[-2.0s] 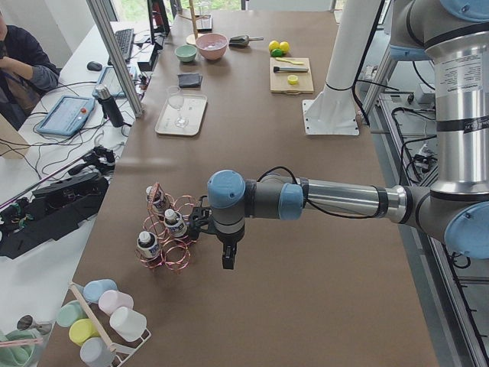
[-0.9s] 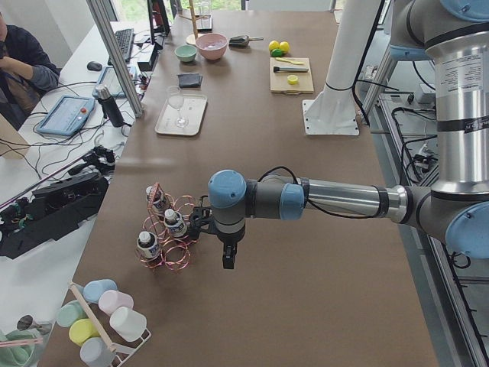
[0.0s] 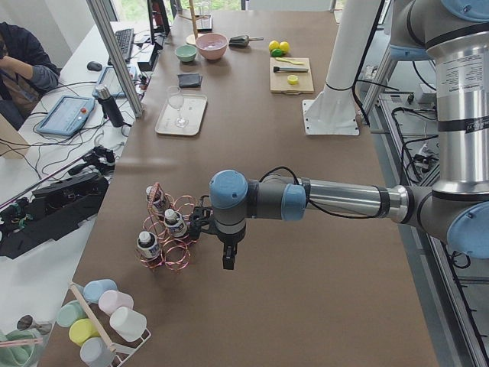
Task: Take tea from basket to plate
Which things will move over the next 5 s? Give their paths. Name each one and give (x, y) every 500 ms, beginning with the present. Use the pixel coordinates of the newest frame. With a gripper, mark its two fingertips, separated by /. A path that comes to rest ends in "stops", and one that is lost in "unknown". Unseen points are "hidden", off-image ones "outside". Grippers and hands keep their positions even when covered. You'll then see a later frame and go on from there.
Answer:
robot's left gripper: (231, 264)/(234, 237) (229, 267)/(233, 239) (229, 266)/(233, 239) (229, 266)/(232, 238) (229, 263)/(233, 235) (223, 254)/(228, 226) (201, 239)/(216, 215) (174, 228)/(200, 211) (140, 214)/(174, 206) (139, 198)/(170, 196) (142, 191)/(170, 191)

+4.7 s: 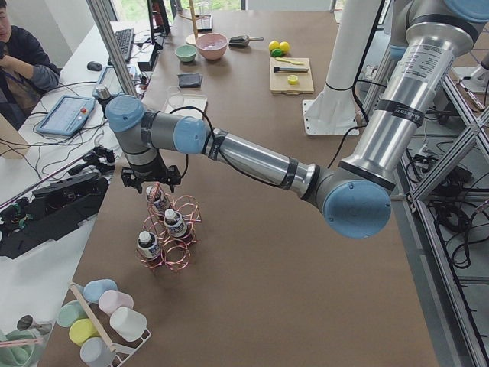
copper wire basket: (170, 229) (170, 230) (170, 230) (174, 232) (183, 214) (195, 179) (204, 155) (211, 137) (218, 120) (232, 110) (243, 105)
tea bottle with white cap: (160, 203) (160, 203) (161, 204) (164, 206) (170, 189) (181, 157) (190, 135) (198, 119) (207, 103) (221, 95) (231, 91)
tea bottle with white cap: (176, 226) (176, 226) (177, 226) (182, 226) (191, 208) (202, 173) (211, 151) (219, 134) (226, 118) (239, 108) (250, 102)
tea bottle with white cap: (150, 248) (150, 248) (150, 248) (156, 249) (164, 231) (175, 195) (185, 170) (195, 151) (205, 133) (220, 123) (232, 117)
robot's left gripper: (142, 193)/(172, 192) (142, 193)/(169, 194) (148, 200)/(170, 201) (155, 202)/(163, 202) (158, 183)/(165, 183) (167, 143)/(174, 144) (182, 107)/(188, 108) (195, 90)/(201, 90) (211, 85)/(217, 85) (226, 75)/(231, 75) (239, 72)/(244, 71)

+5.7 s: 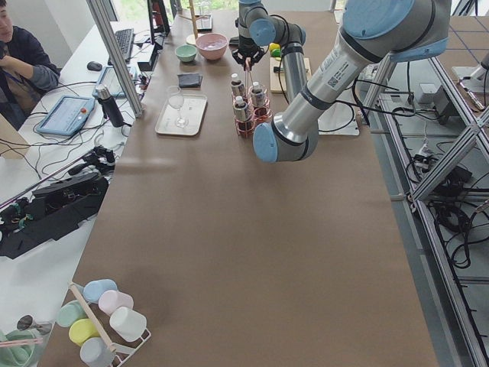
robot's right gripper: outside outside outside (233, 6)/(229, 0) (223, 13)/(216, 8) (220, 32)/(212, 28) (224, 56)/(215, 50) (229, 67)/(220, 61) (235, 76)/(226, 70) (235, 81)/(228, 74) (231, 80)/(228, 77)

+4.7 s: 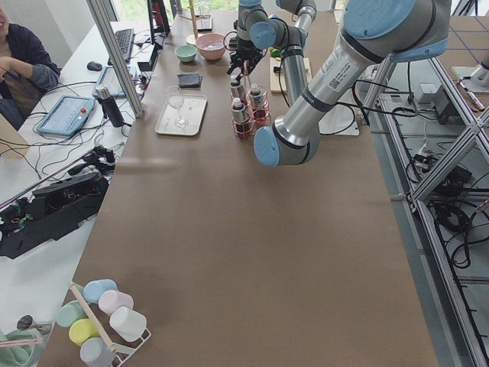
copper wire basket: (251, 109) (250, 109) (250, 108) (249, 107) (240, 99) (223, 114) (205, 129) (190, 151) (176, 180) (166, 201) (161, 212)
tea bottle with white cap: (238, 93) (236, 85) (230, 75) (221, 64) (197, 57) hidden hidden hidden hidden (187, 88) (185, 89)
tea bottle with white cap: (257, 102) (257, 102) (256, 102) (255, 101) (248, 97) (231, 112) (214, 126) (199, 148) (186, 175) (176, 196) (170, 207)
tea bottle with white cap: (241, 117) (241, 117) (240, 117) (239, 117) (230, 112) (211, 127) (192, 143) (175, 166) (158, 195) (146, 216) (141, 229)
robot's left gripper: (243, 73)/(247, 73) (243, 73)/(247, 73) (243, 73)/(247, 73) (243, 72)/(248, 72) (237, 69)/(241, 69) (226, 72)/(231, 72) (202, 87)/(207, 87) (177, 115)/(183, 116) (158, 149)/(164, 150) (149, 170)/(155, 169) (141, 185)/(147, 185)
robot's right gripper: (233, 81)/(228, 77) (230, 76)/(227, 73) (221, 57)/(218, 54) (207, 38)/(204, 35) (188, 41)/(185, 38) (169, 59)/(167, 55) (171, 69)/(170, 65) (176, 73)/(174, 69) (181, 76)/(177, 67) (183, 71)/(178, 61) (201, 51)/(198, 42)

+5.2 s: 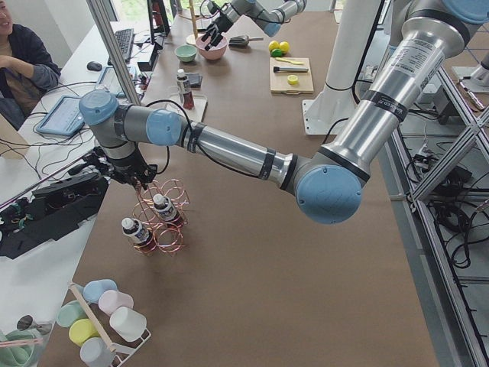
robot's left gripper: (138, 191)/(145, 191) (136, 196)/(143, 196) (138, 197)/(145, 197) (140, 195)/(147, 195) (141, 195)/(148, 195) (134, 193)/(153, 193) (128, 180)/(159, 180) (158, 205)/(187, 193) (188, 233)/(205, 210) (205, 244)/(209, 218) (221, 264)/(224, 236)
robot's right gripper: (209, 45)/(207, 37) (223, 32)/(225, 24) (243, 8)/outside outside (254, 3)/outside stops

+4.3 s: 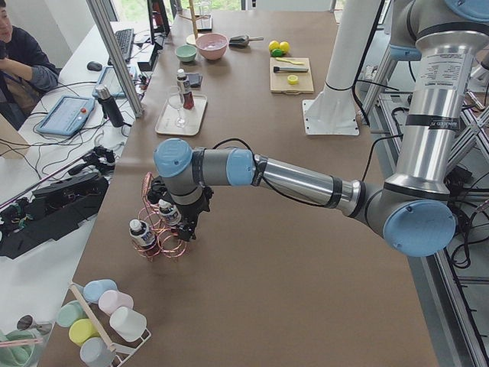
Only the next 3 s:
robot's left gripper: (198, 241)/(207, 215) (212, 251)/(214, 224) (230, 273)/(233, 245) (228, 274)/(229, 247) stops

